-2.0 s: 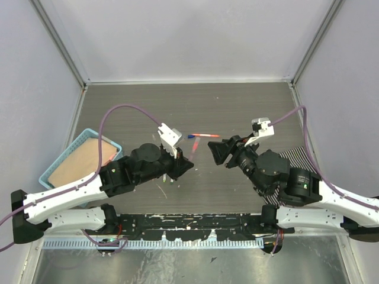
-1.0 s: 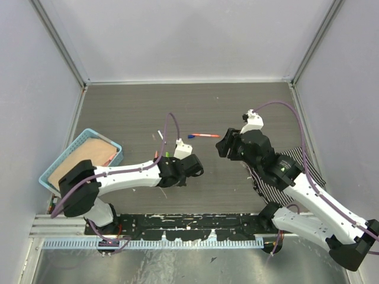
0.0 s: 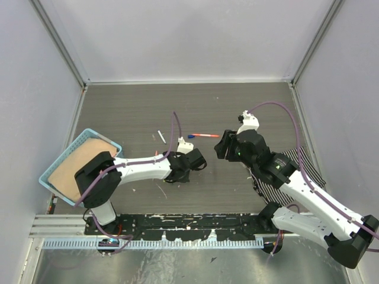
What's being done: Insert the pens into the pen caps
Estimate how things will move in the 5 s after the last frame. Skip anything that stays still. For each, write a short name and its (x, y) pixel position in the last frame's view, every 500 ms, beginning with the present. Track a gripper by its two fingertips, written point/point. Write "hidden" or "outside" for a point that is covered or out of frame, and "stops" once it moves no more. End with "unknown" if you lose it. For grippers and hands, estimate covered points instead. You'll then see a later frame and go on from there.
robot's left gripper: (180, 177)/(181, 178) (181, 178)/(182, 178) (180, 178)/(184, 178) (180, 170)/(187, 171) (175, 151)/(184, 154) (158, 148)/(168, 149) (158, 151)/(167, 152) (157, 155)/(167, 156) stops
robot's right gripper: (216, 147)/(229, 147) (216, 148)/(229, 148) (216, 148)/(229, 148) (216, 148)/(229, 148) (221, 145)/(235, 146) (221, 150)/(238, 151) (219, 154)/(238, 154) (209, 146)/(225, 140) (203, 138)/(214, 131) (201, 137)/(209, 130) (204, 136)/(208, 132)

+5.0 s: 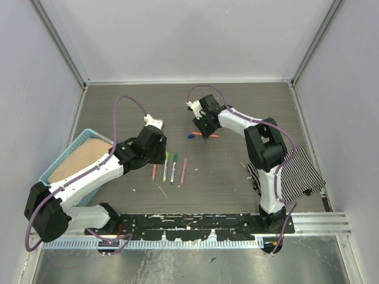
orange pen with white label: (205, 135) (210, 136) (214, 145) (206, 151) (194, 155) (187, 158) (186, 157) (185, 155) (184, 155) (179, 158) (176, 161)
robot's left gripper: (155, 155)/(165, 156) (155, 155)/(164, 156) (160, 157)/(170, 157) (174, 152)/(185, 151) (181, 150)/(190, 149) (188, 150)/(188, 150) (188, 150)/(188, 150) (185, 150)/(190, 149) (187, 151)/(187, 151) (182, 154)/(182, 154) (179, 158)/(179, 158)
robot's right gripper: (204, 136)/(208, 132) (210, 136)/(212, 135) (215, 145)/(217, 145) (200, 158)/(202, 158) (188, 155)/(190, 155) (185, 157)/(187, 157) (181, 164)/(186, 162) (184, 163)/(186, 162) (183, 161)/(184, 161) (197, 158)/(205, 157) (230, 155)/(241, 156)

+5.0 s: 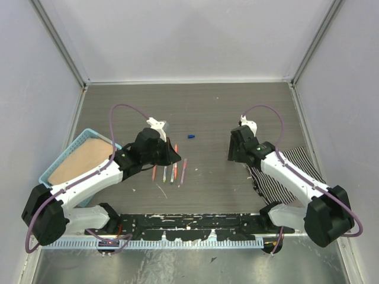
orange pen with white label: (176, 162) (175, 162) (175, 161) (173, 159) (157, 152) (149, 153) stops
clear pen cap: (243, 165) (243, 165) hidden hidden hidden hidden hidden hidden (202, 178) (202, 178) hidden
robot's left gripper: (179, 158)/(179, 158) (178, 159)/(178, 159) (179, 157)/(179, 157) (179, 157)/(179, 157) (160, 148)/(160, 148) (150, 148)/(150, 148) stops
robot's right gripper: (231, 156)/(242, 157) (238, 162)/(247, 163) (237, 164)/(244, 165) (240, 164)/(243, 165) (218, 171)/(220, 170) (201, 180)/(204, 177) (202, 182)/(207, 177) (204, 181)/(209, 177) (199, 170)/(211, 168) (198, 170)/(212, 178) (196, 173)/(209, 181)

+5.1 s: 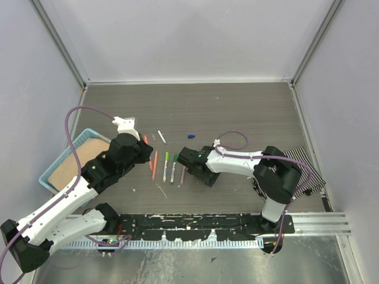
robot's right gripper: (196, 174)/(209, 182) (197, 175)/(208, 182) (199, 175)/(208, 181) (200, 175)/(206, 179) (205, 170)/(212, 170) (204, 177)/(209, 172) (201, 183)/(206, 177) (197, 184)/(205, 174) (195, 172)/(207, 170) (202, 174)/(213, 177) (203, 178)/(212, 180)

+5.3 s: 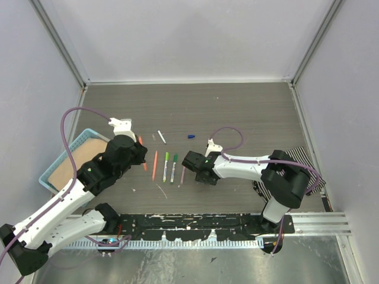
orange pen with white label: (143, 154) (143, 154) (143, 154) (143, 154) (143, 154) (144, 154) (154, 156) (175, 165) (185, 171) stops
robot's left gripper: (144, 149)/(144, 149) (144, 149)/(144, 149) (144, 149)/(144, 149) (144, 148)/(144, 148) (144, 148)/(144, 148) (145, 149)/(145, 149) (155, 152)/(155, 152) (182, 163)/(182, 164) (191, 168)/(191, 168) stops
robot's right gripper: (203, 179)/(210, 181) (205, 179)/(207, 179) (204, 175)/(208, 175) (203, 176)/(208, 176) (203, 177)/(207, 177) (206, 177)/(208, 177) (209, 170)/(212, 170) (205, 156)/(207, 156) (203, 144)/(204, 144) (199, 145)/(201, 145) (196, 148)/(197, 148)

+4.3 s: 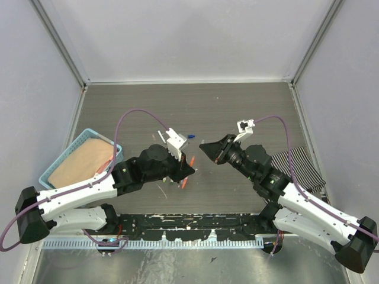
clear pen cap: (202, 144) (198, 146) (197, 147) stops
robot's right gripper: (201, 145)/(202, 145) (197, 147)/(198, 147) (195, 149)/(197, 148) (194, 150)/(196, 150) (194, 151)/(195, 150) (194, 150)/(195, 150) (196, 147)/(197, 147) (195, 148)/(197, 148) stops

